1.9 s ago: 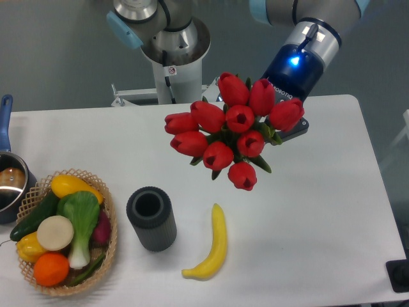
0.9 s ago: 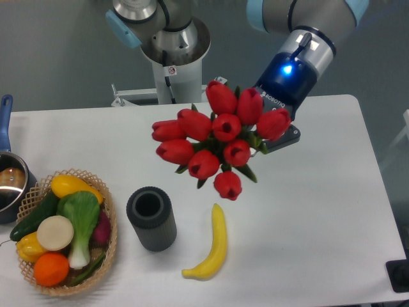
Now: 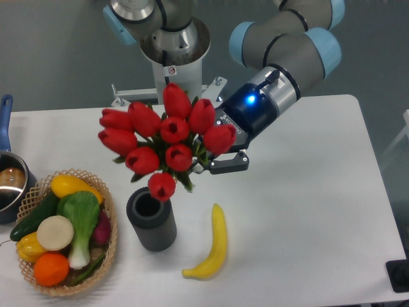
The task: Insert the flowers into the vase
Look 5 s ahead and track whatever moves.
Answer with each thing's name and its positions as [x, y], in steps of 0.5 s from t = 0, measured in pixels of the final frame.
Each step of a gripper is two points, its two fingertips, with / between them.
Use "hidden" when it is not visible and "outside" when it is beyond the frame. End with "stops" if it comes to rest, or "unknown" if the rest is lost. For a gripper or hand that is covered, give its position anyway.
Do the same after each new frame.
red tulip bouquet: [166, 141] [159, 132] [147, 145] [144, 161] [142, 172] [142, 178] [142, 184] [142, 190] [142, 193] [146, 192] [153, 188]
gripper: [178, 179]/[171, 171] [163, 169]/[157, 161] [151, 185]/[145, 176] [147, 195]/[142, 187] [143, 198]/[138, 190] [143, 203]/[138, 194] [145, 205]/[139, 196] [146, 209]/[140, 199] [148, 209]/[142, 199] [149, 212]/[142, 200] [150, 213]/[141, 198]

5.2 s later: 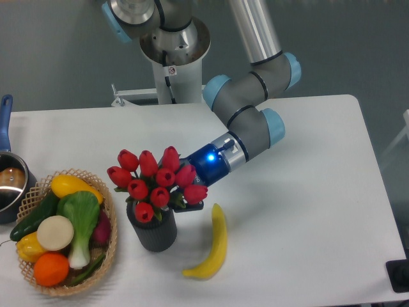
red tulip bouquet: [156, 187] [158, 186] [159, 183] [155, 182] [155, 183] [159, 178] [162, 175] [158, 184] [146, 205] stops
gripper: [150, 212]/[141, 198] [153, 213]/[144, 200] [159, 208]/[150, 195] [157, 207]/[148, 195] [155, 209]/[146, 196] [157, 212]/[145, 194] [160, 214]/[144, 192] [170, 221]/[150, 193] [167, 220]/[146, 191] [195, 202]/[169, 175] [269, 146]/[232, 134]

